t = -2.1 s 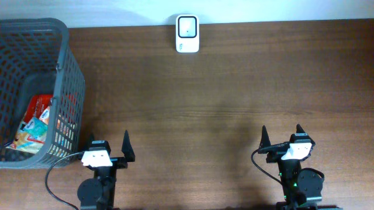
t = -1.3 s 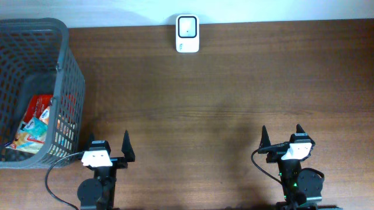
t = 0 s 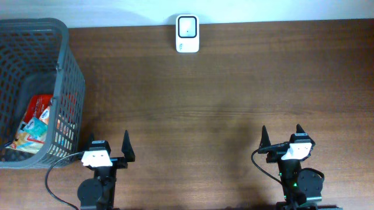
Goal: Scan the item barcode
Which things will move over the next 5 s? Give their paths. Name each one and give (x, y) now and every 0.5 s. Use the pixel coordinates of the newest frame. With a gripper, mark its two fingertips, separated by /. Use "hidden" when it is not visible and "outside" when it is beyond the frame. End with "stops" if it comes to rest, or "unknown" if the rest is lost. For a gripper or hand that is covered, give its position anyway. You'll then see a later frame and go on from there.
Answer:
orange tissue pack: (47, 116) (47, 116) (47, 116) (47, 116) hidden (47, 116) (47, 116) (64, 85) (91, 40) (198, 73) (209, 80)
robot's left gripper: (94, 135)/(125, 132) (94, 135)/(125, 132) (105, 124)/(141, 139) (93, 94)/(130, 104) (53, 60)/(85, 45) outside/(21, 81) (42, 117)/(58, 104) (58, 123)/(60, 122) (68, 32)/(69, 30) (214, 69)/(217, 70) (201, 78)/(227, 82)

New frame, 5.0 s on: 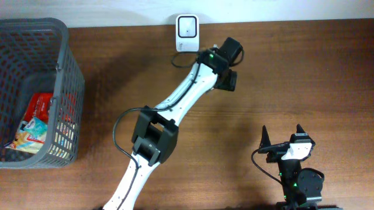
teal tissue pack: (36, 127) (36, 127) (37, 127) (35, 124) (52, 103) (137, 43) (189, 82) (193, 82) (196, 82) stops
robot's left gripper: (203, 80)/(229, 84) (27, 55)/(62, 34) (22, 123)/(47, 102) (39, 139)/(56, 126) (29, 100)/(29, 100) (151, 54)/(151, 54) (196, 88)/(199, 87) (184, 55)/(205, 53) (50, 35)/(79, 18) (16, 94)/(42, 72) (50, 126)/(64, 109)

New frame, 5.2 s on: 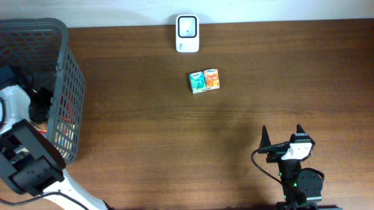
red snack bag: (44, 109) (19, 43) (103, 64) (171, 80) stops
yellow wet wipes pack: (36, 135) (36, 135) (36, 135) (36, 135) (36, 135) (36, 135) (43, 129) (76, 99) (108, 68) (155, 56) (195, 89)
robot's left gripper: (58, 116)/(60, 112) (12, 52)/(12, 52) (146, 42)/(146, 42) (163, 79)/(175, 80) (156, 43)/(167, 45) outside/(23, 29) (30, 117)/(54, 96) (45, 146)/(60, 127) (33, 96)/(33, 96) (161, 53)/(161, 53) (194, 91)/(199, 92)

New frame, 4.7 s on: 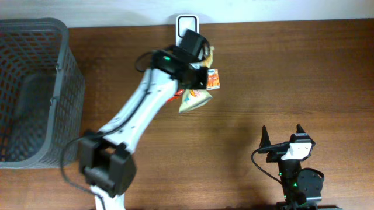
orange tissue pack: (212, 79) (212, 79) (212, 79) (212, 79) hidden hidden hidden (220, 79) hidden hidden hidden
yellow wet wipes pack: (197, 80) (193, 96) (193, 96) (193, 96) (212, 107) (224, 117) (224, 121) (217, 109) (216, 108) (215, 110) (214, 111)
robot's left gripper: (196, 80)/(196, 80) (185, 89)/(200, 94) (181, 47)/(184, 48) (194, 82)/(194, 82) (224, 105)/(224, 105) (225, 116)/(225, 116) (224, 118)/(224, 118) (210, 87)/(210, 87) (237, 98)/(237, 98) (228, 91)/(228, 91) (206, 118)/(206, 118)

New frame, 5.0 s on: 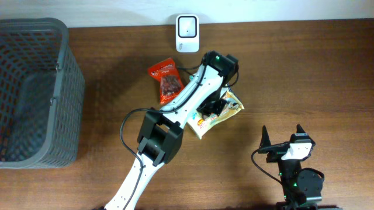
red snack bag: (168, 80) (164, 73) stops
yellow wet wipes pack: (214, 111) (202, 102) stops
robot's left gripper: (206, 118)/(206, 118) (185, 105)/(185, 105) (204, 92)/(205, 92) (215, 109)/(219, 111) (195, 73)/(223, 80) (146, 60)/(175, 57) (128, 57)/(157, 53) stops
robot's right gripper: (265, 126)/(296, 125) (265, 126)/(296, 125) (265, 126)/(296, 125) (265, 126)/(296, 125) (265, 126)/(296, 125) (265, 126)/(296, 125) (265, 126)/(296, 125) (265, 126)/(296, 125) (248, 132)/(277, 119) (257, 120)/(294, 103) (220, 77)/(235, 69)

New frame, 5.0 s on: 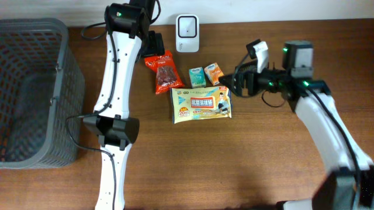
orange tissue pack: (214, 73) (214, 73) (214, 73) (213, 65) (209, 32) hidden hidden hidden (366, 104) stops
robot's right gripper: (220, 77)/(235, 69) (217, 52)/(240, 54) (213, 68)/(226, 68) (216, 71)/(217, 71) (207, 22)/(208, 22) (189, 20)/(189, 20) (257, 16)/(257, 16) outside (366, 73)/outside (246, 48)/(259, 52) (196, 73)/(210, 71)

